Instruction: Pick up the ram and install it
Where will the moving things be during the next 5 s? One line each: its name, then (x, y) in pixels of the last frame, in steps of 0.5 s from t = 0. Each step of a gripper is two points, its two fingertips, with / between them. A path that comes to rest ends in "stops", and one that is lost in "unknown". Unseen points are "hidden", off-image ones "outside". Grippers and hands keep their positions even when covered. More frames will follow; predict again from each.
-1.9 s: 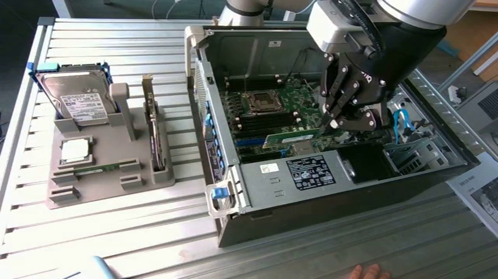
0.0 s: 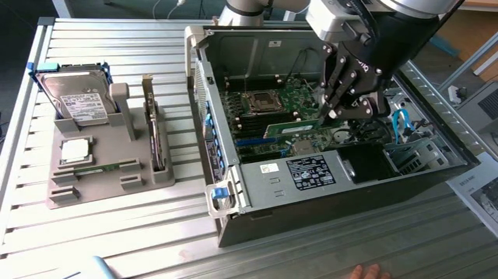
green RAM stick: (307, 126) (307, 120) (306, 114) (306, 109) (304, 102) (302, 97) (300, 91) (298, 86) (296, 80) (295, 76) (294, 75)
gripper: (292, 155)/(292, 157) (294, 150)/(294, 151) (295, 144)/(295, 145) (296, 139)/(297, 140) (298, 132)/(298, 133) (299, 127)/(299, 128) (299, 122)/(299, 123) (299, 117)/(300, 118) (299, 112)/(299, 113) (297, 106)/(297, 107) (297, 105)/(297, 106)

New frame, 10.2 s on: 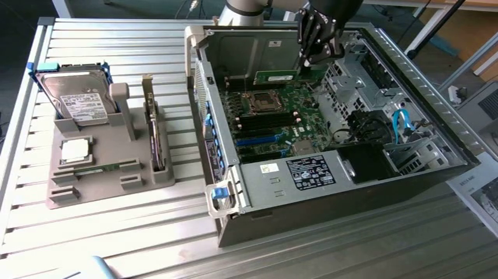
green RAM stick: (288, 76) (286, 81) (285, 85) (284, 87) (283, 88) (283, 90) (282, 91) (281, 94) (280, 96) (280, 98) (279, 100)
gripper: (293, 106)/(294, 107) (293, 110)/(293, 110) (291, 116)/(291, 117) (290, 118)/(290, 119) (290, 120)/(290, 121) (289, 122)/(289, 123) (289, 124)/(289, 125) (288, 127)/(288, 127) (287, 129)/(287, 130) (287, 131)/(287, 132) (286, 134)/(286, 134)

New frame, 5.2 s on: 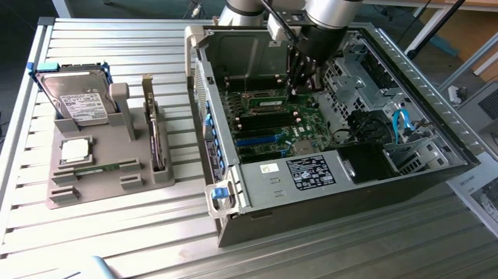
green RAM stick: (279, 101) (278, 102) (278, 103) (277, 104) (277, 105) (276, 106) (276, 106) (276, 107) stops
gripper: (286, 135)/(286, 135) (285, 136)/(286, 137) (285, 138)/(285, 139) (285, 139)/(285, 140) (285, 139)/(285, 140) (284, 140)/(285, 141) (284, 141)/(284, 141) (284, 142)/(284, 142) stops

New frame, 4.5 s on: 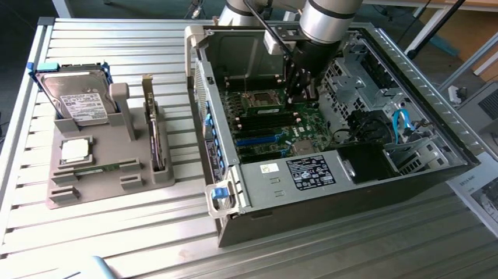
gripper: (284, 143)/(284, 144) (283, 145)/(283, 145) (283, 147)/(283, 148) (282, 149)/(282, 150) stops

